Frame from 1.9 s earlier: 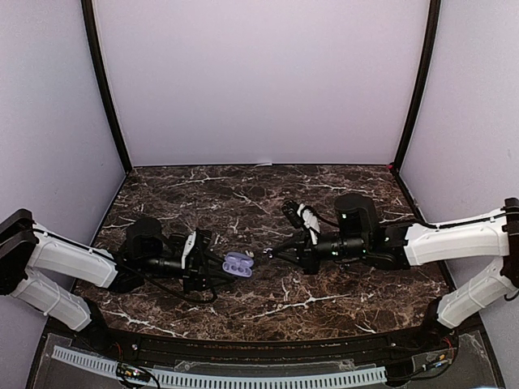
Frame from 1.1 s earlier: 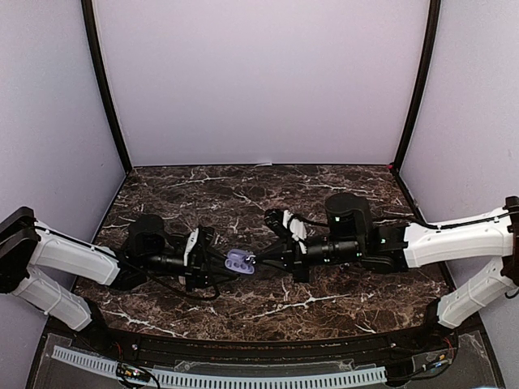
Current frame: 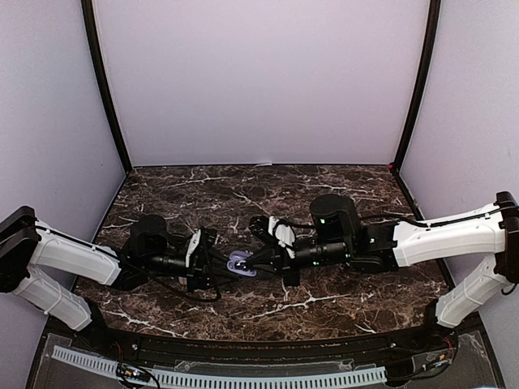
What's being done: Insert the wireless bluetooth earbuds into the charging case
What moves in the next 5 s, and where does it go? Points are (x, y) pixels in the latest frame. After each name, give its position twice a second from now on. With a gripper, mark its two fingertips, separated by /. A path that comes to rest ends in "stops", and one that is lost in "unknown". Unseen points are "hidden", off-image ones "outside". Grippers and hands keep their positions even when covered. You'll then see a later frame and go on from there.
lavender charging case: (242, 263) (242, 264) (242, 265) (242, 266) (242, 266) (243, 262) (241, 255) (239, 254) stops
shiny purple earbud: (239, 264) (239, 265) (236, 266) (235, 268) (234, 268) (235, 264) (233, 259) (231, 257) stops
robot's left gripper: (238, 268)/(237, 277) (238, 268)/(237, 278) (239, 269)/(238, 279) (239, 269)/(238, 279) (239, 269)/(238, 279) (240, 268)/(240, 277) (239, 259)/(238, 268) (235, 258)/(236, 267) stops
robot's right gripper: (246, 265)/(246, 264) (246, 266)/(246, 265) (243, 266)/(243, 266) (241, 268)/(242, 268) (239, 271)/(241, 263) (259, 263)/(262, 253) (298, 256)/(303, 252) (333, 253)/(339, 252) (367, 263)/(373, 265) (381, 265)/(389, 269) (356, 266)/(363, 269)

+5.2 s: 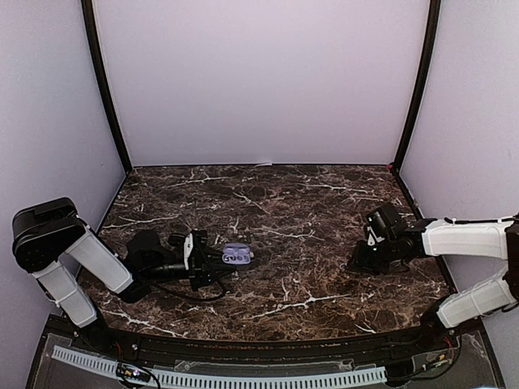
shiny purple earbud: (343, 267) (342, 267) (339, 267) (298, 273) (292, 278) (290, 281) (289, 281) (289, 280) (289, 277) stops
robot's right gripper: (348, 264)/(357, 267) (342, 263)/(350, 266) (339, 262)/(345, 264) (298, 270)/(304, 270) (291, 273)/(301, 270) (288, 296)/(297, 292) (292, 295)/(292, 295) (289, 290)/(289, 290) (295, 281)/(296, 281) (298, 276)/(299, 276) (290, 267)/(290, 267)

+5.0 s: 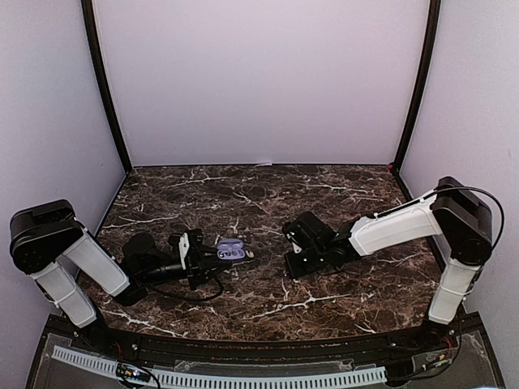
shiny purple earbud: (287, 274) (287, 274) (287, 274) (287, 274) (286, 275) (282, 277) (280, 279) (278, 281) (277, 281) stops
robot's right gripper: (290, 267)/(290, 267) (291, 263)/(292, 262) (295, 265)/(302, 265) (291, 270)/(297, 269) (287, 272)/(294, 271) (283, 274)/(289, 273) (279, 275)/(284, 275) (277, 276)/(280, 276) (276, 272)/(276, 272) (279, 277)/(284, 277) (274, 282)/(281, 281)

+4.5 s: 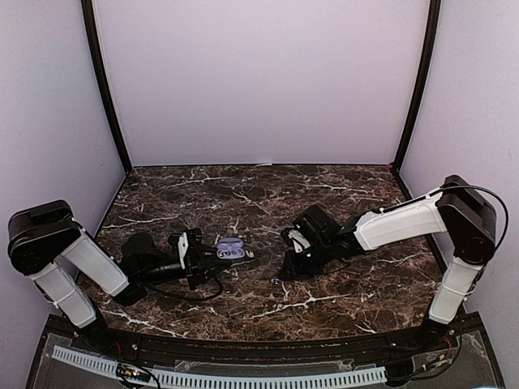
shiny purple earbud: (277, 281) (275, 284) (273, 286) (272, 286) (271, 285) (269, 284) (265, 282) (263, 280) (262, 280) (259, 281) (255, 281)
robot's right gripper: (279, 277)/(284, 277) (274, 282)/(281, 281) (272, 281)/(279, 280) (278, 283)/(285, 282) (278, 290)/(281, 289) (273, 288)/(276, 288) (268, 279)/(271, 278) (265, 277)/(270, 276) (265, 279)/(270, 278) (260, 280)/(266, 279) (255, 281)/(261, 280)

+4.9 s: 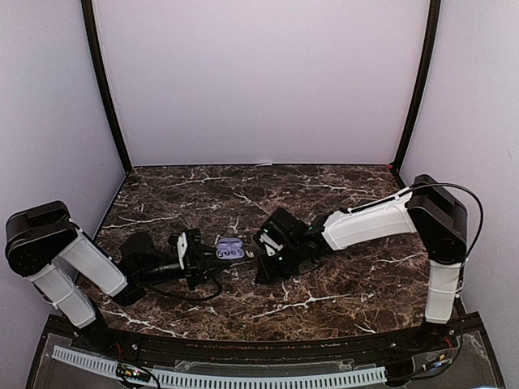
lavender charging case: (230, 248) (229, 248) (229, 248) (230, 250) (233, 255) (236, 258) (238, 260) (240, 262) (242, 264) stops
shiny purple earbud: (221, 254) (221, 253) (221, 253) (222, 255) (225, 260) (228, 262) (230, 262) (233, 263) (234, 265) (234, 266) hidden
shiny purple earbud: (255, 281) (254, 279) (253, 277) (261, 264) (266, 248) (264, 240) hidden hidden hidden hidden hidden
robot's left gripper: (226, 253)/(229, 262) (226, 253)/(228, 262) (225, 252)/(228, 261) (226, 253)/(228, 263) (230, 259)/(232, 269) (233, 262)/(234, 271) (237, 264)/(237, 272) (239, 265)/(239, 274) stops
robot's right gripper: (257, 281)/(263, 280) (250, 281)/(252, 281) (248, 276)/(249, 276) (271, 258)/(271, 257) (268, 247)/(268, 246) (268, 238)/(268, 238) (259, 244)/(259, 244) (250, 262)/(250, 261) (252, 259)/(252, 259) (250, 263)/(251, 263) (249, 266)/(249, 265)

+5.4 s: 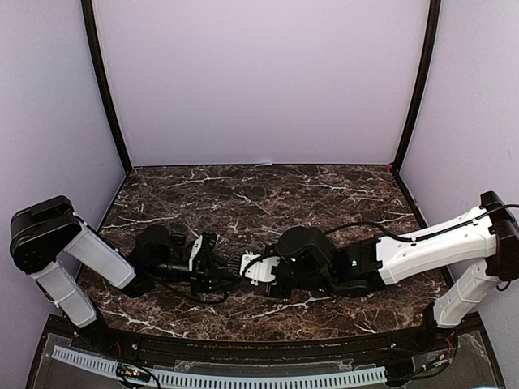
lavender charging case: (241, 270) (240, 271) (239, 272) (239, 272) (240, 272) (250, 263) (272, 245) (289, 243) (292, 246) stops
robot's left gripper: (238, 271)/(238, 280) (236, 274)/(235, 283) (236, 273)/(234, 282) (236, 273)/(234, 282) (237, 272)/(236, 281) (238, 271)/(238, 280) (263, 244)/(265, 249) (283, 246)/(287, 247) (287, 251)/(297, 250) (263, 245)/(286, 248) (206, 221)/(235, 229)
robot's right gripper: (247, 270)/(247, 269) (244, 274)/(244, 274) (246, 274)/(247, 269) (257, 249)/(260, 240) (245, 263)/(245, 262) (273, 249)/(273, 246) (313, 226)/(316, 225) (331, 226)/(334, 225) (333, 225)/(336, 224) (329, 225)/(332, 224) (320, 221)/(322, 220)

